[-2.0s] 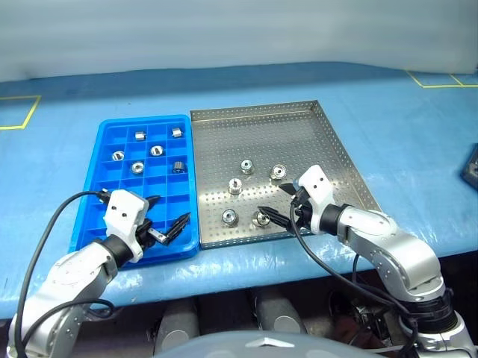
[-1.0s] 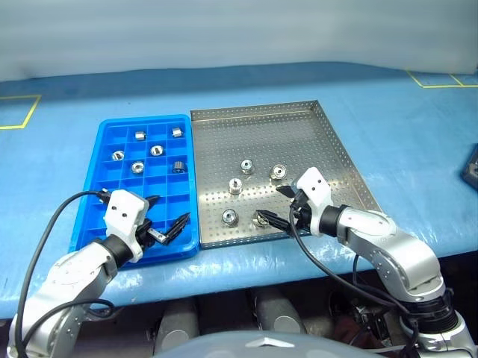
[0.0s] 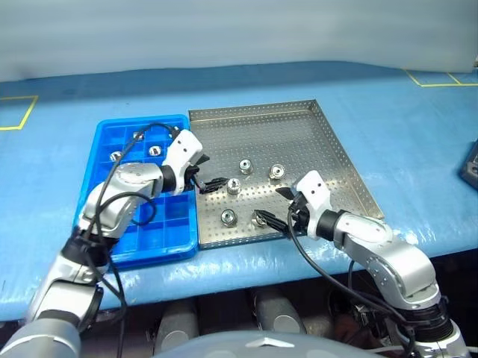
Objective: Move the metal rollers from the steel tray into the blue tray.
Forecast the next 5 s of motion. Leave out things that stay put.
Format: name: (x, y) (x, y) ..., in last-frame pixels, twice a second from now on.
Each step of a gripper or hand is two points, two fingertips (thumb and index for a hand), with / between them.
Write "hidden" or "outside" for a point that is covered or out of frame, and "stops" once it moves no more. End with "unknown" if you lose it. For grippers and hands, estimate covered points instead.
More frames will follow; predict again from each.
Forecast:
metal roller: (234, 186) (231, 186) (229, 186) (196, 145) (158, 157) (120, 168) (109, 177) (111, 192) (96, 202) (82, 211) (78, 214)
metal roller: (246, 166) (242, 166) (237, 166) (237, 166) (244, 167) (250, 167) (250, 167) (246, 166) (234, 166) (222, 166) (216, 165)
metal roller: (276, 172) (273, 171) (267, 170) (267, 170) (275, 171) (282, 173) (282, 173) (277, 171) (265, 170) (253, 168) (250, 168)
metal roller: hidden (302, 186) (298, 185) hidden hidden (314, 192) (311, 191) (305, 189) (294, 185) (283, 181) (280, 180)
metal roller: (229, 218) (226, 218) (222, 218) (222, 218) (227, 217) (233, 217) (233, 216) (229, 217) (220, 218) (211, 219) (208, 220)
metal roller: (259, 219) (256, 219) (252, 218) (252, 218) hidden hidden hidden hidden hidden (240, 216) (238, 216)
left gripper: (210, 157)/(229, 180) (225, 172)/(240, 193) (228, 177)/(238, 192) (190, 139)/(208, 148) (152, 152)/(170, 157) (113, 165)/(131, 166) (101, 173)/(123, 173) (112, 178)/(142, 179) (154, 157)/(183, 159) (196, 136)/(224, 138) (202, 150)/(222, 157)
right gripper: (254, 210)/(275, 189) (255, 210)/(277, 191) (256, 210)/(279, 191) (246, 201)/(269, 182) (233, 206)/(255, 184) (220, 211)/(240, 186) (217, 211)/(237, 186) (220, 210)/(241, 185) (230, 207)/(253, 184) (240, 204)/(265, 183) (240, 203)/(265, 183)

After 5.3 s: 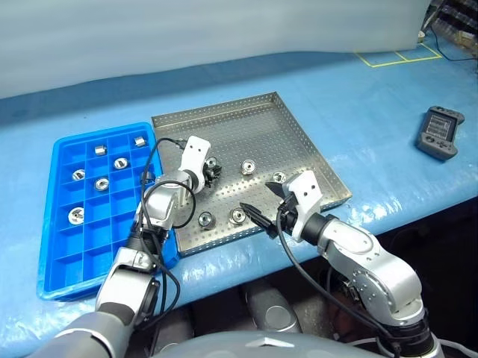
metal roller: (76, 216) hidden (132, 181) (133, 181) (130, 182) hidden (87, 205) (90, 203) (97, 199) (119, 187) (144, 175)
metal roller: (212, 164) (165, 143) (114, 172) (100, 207) hidden hidden (75, 268) (77, 266) (84, 260) (103, 243) (122, 226)
metal roller: (248, 168) (259, 169) (284, 174) (297, 178) (294, 177) hidden (258, 169) (260, 169) (254, 163) (216, 160) (171, 174)
metal roller: (279, 179) (289, 182) (313, 192) (326, 198) (324, 197) (318, 194) hidden (293, 183) (297, 185) (316, 194) (338, 206)
metal roller: (207, 220) (215, 219) hidden hidden hidden (235, 217) (220, 218) (215, 219) (221, 218) (235, 218) hidden
metal roller: (237, 216) (245, 217) (264, 222) hidden hidden (267, 220) (251, 218) (247, 217) (252, 217) hidden (288, 226)
left gripper: (205, 159)/(221, 168) (156, 142)/(175, 143) (104, 174)/(126, 170) (94, 203)/(121, 199) (101, 189)/(138, 187) (138, 168)/(175, 173) (189, 180)/(220, 197) (211, 184)/(239, 206) (200, 179)/(231, 197) (145, 186)/(184, 193) (84, 208)/(130, 200)
right gripper: (239, 203)/(264, 183) (222, 202)/(245, 178) (195, 214)/(211, 183) (185, 221)/(200, 188) (199, 207)/(217, 178) (227, 179)/(252, 162) (239, 168)/(263, 156) (249, 166)/(268, 158) (245, 162)/(261, 154) (209, 163)/(221, 151) (164, 183)/(175, 167)

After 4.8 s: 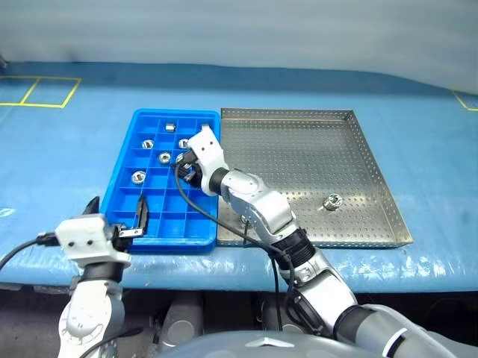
metal roller: (138, 177) (151, 172) (153, 171) (135, 179) (106, 193) (98, 198) (100, 197) (107, 193) (126, 183) (145, 175) (150, 173)
metal roller: (117, 229) (128, 222) (132, 219) hidden hidden (83, 258) (86, 257) (91, 252) (108, 238) (123, 226) (128, 223)
metal roller: (183, 160) (166, 187) (165, 196) (161, 195) hidden (115, 218) (117, 217) (119, 216) hidden (156, 197) (162, 195)
metal roller: (332, 202) (344, 209) (347, 210) (342, 207) hidden (297, 185) (294, 184) (276, 178) (221, 159) (194, 166) (191, 172)
metal roller: (247, 218) hidden hidden (246, 219) (227, 219) (221, 218) (222, 218) (226, 217) (240, 218) (251, 219) hidden
metal roller: hidden (290, 227) (294, 229) hidden (258, 219) (252, 217) (253, 217) (257, 218) (268, 221) hidden hidden
left gripper: (99, 196)/(143, 195) (76, 215)/(123, 204) (86, 199)/(134, 192) (127, 165)/(169, 171) (184, 148)/(217, 166) (196, 163)/(225, 183) (196, 173)/(225, 191) (190, 181)/(220, 198) (155, 185)/(191, 194) (115, 198)/(157, 198) (106, 202)/(149, 201)
right gripper: (177, 169)/(187, 152) (154, 195)/(168, 178) (147, 186)/(169, 168) (172, 165)/(199, 148) (243, 172)/(267, 159) (278, 182)/(299, 170) (281, 184)/(300, 174) (267, 178)/(283, 169) (213, 162)/(226, 149) (184, 171)/(198, 156) (176, 175)/(194, 158)

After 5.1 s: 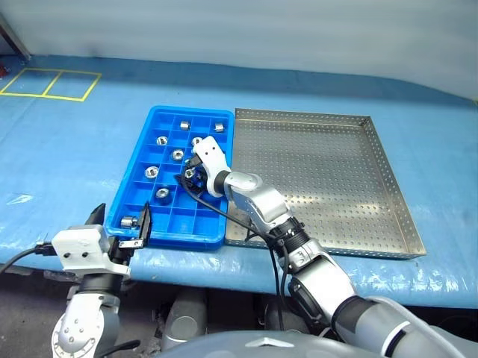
metal roller: (152, 172) (142, 175) (123, 184) (122, 184) (128, 181) (135, 178) (143, 175) (150, 172) (144, 175) (128, 181) (121, 185)
metal roller: (129, 222) hidden (104, 240) (104, 241) (109, 236) (113, 233) hidden hidden hidden (109, 237) (103, 241)
metal roller: (163, 195) (159, 195) hidden (136, 206) (142, 203) (149, 200) (155, 197) (161, 195) (155, 197) (141, 203) (135, 206)
metal roller: (190, 174) (185, 178) (168, 182) (167, 182) (173, 181) (179, 179) (186, 177) (192, 176) (186, 177) (173, 180) (166, 182)
metal roller: hidden (251, 219) (238, 218) (237, 217) (244, 217) (238, 209) (212, 191) (202, 193) (202, 201) (191, 202) (185, 203)
metal roller: hidden (282, 227) (269, 221) (267, 221) hidden hidden (287, 225) (288, 225) (285, 225) (273, 222) (269, 219)
left gripper: (105, 203)/(147, 201) (137, 185)/(176, 192) (174, 185)/(208, 199) (178, 192)/(211, 206) (172, 196)/(206, 209) (162, 201)/(197, 211) (145, 204)/(183, 211) (139, 205)/(178, 210) (150, 196)/(188, 204) (165, 189)/(201, 200) (171, 191)/(205, 204)
right gripper: (175, 176)/(193, 159) (195, 162)/(214, 145) (237, 191)/(255, 171) (230, 232)/(244, 206) (238, 225)/(249, 207) (232, 215)/(242, 200) (205, 198)/(215, 182) (194, 198)/(205, 181) (215, 196)/(228, 177) (247, 200)/(263, 180) (258, 220)/(273, 202)

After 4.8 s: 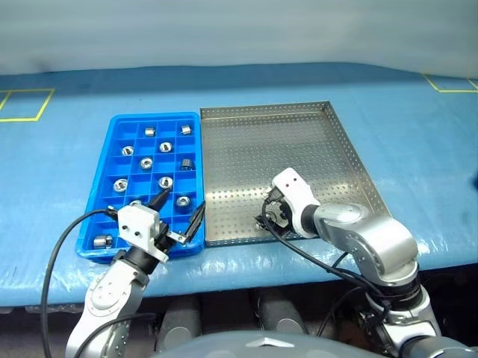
metal roller: (120, 185) (122, 185) (131, 180) (148, 173) (153, 171) hidden hidden hidden (114, 189) stops
metal roller: (102, 242) (104, 241) hidden (126, 223) (131, 221) (117, 226) (93, 234) (91, 239) stops
metal roller: (135, 207) (136, 206) (145, 202) (160, 195) (164, 194) hidden hidden hidden hidden hidden hidden
metal roller: (166, 183) (167, 182) (175, 179) (191, 176) (195, 175) (182, 179) (161, 184) (158, 185) (158, 185) hidden hidden
metal roller: (183, 202) (187, 204) (196, 203) (207, 200) hidden hidden (183, 206) (179, 205) hidden hidden hidden
metal roller: (267, 220) (270, 219) (240, 186) (203, 192) (189, 217) (174, 226) (158, 239) stops
left gripper: (170, 188)/(205, 201) (171, 195)/(205, 208) (132, 195)/(172, 202) (97, 218)/(144, 217) (106, 214)/(152, 215) (119, 189)/(162, 195) (134, 161)/(173, 172) (133, 169)/(170, 178) stops
right gripper: (255, 218)/(271, 198) (264, 225)/(275, 209) (231, 190)/(245, 176) (195, 199)/(208, 182) (179, 226)/(196, 204) (202, 205)/(226, 185) (241, 176)/(270, 160) (249, 179)/(276, 162) (248, 175)/(276, 160) stops
white-gloved human hand: outside outside outside outside outside outside (243, 142)/(240, 131) (181, 213)/(171, 203) (149, 176)/(149, 164) (280, 84)/(275, 94) (409, 126)/(407, 110)

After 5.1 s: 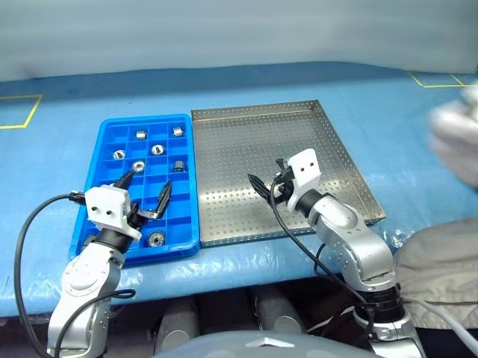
metal roller: (114, 189) (114, 189) (114, 189) hidden hidden hidden (108, 193) (99, 198) (87, 206) (82, 209) (81, 211)
metal roller: hidden (313, 126) (248, 173) (232, 182) (230, 183) (227, 183) (224, 183) (217, 184) (208, 185) (208, 181) (220, 164)
metal roller: hidden hidden hidden hidden hidden (281, 184) (277, 183) (270, 183) (261, 182) (257, 182) (255, 181)
metal roller: (156, 239) (156, 239) (156, 239) (156, 240) (155, 240) (155, 241) (153, 242) (147, 246) (138, 253) (135, 256) (134, 257)
left gripper: (134, 171)/(171, 180) (134, 172)/(171, 181) (134, 173)/(170, 182) (135, 172)/(172, 181) (137, 168)/(174, 179) (139, 164)/(176, 176) (153, 159)/(188, 173) (182, 157)/(208, 177) (208, 161)/(222, 186) (206, 174)/(216, 199) (206, 176)/(214, 201)
right gripper: (248, 174)/(276, 159) (248, 174)/(277, 158) (248, 174)/(277, 159) (249, 172)/(277, 157) (250, 170)/(279, 156) (251, 168)/(281, 155) (244, 170)/(273, 158) (244, 174)/(273, 164) (249, 177)/(280, 170) stops
white-gloved human hand: (435, 142)/(433, 118) (387, 156)/(373, 133) (429, 212)/(421, 190) outside outside outside outside outside (371, 205)/(359, 192) (225, 175)/(208, 164) (222, 173)/(208, 160)

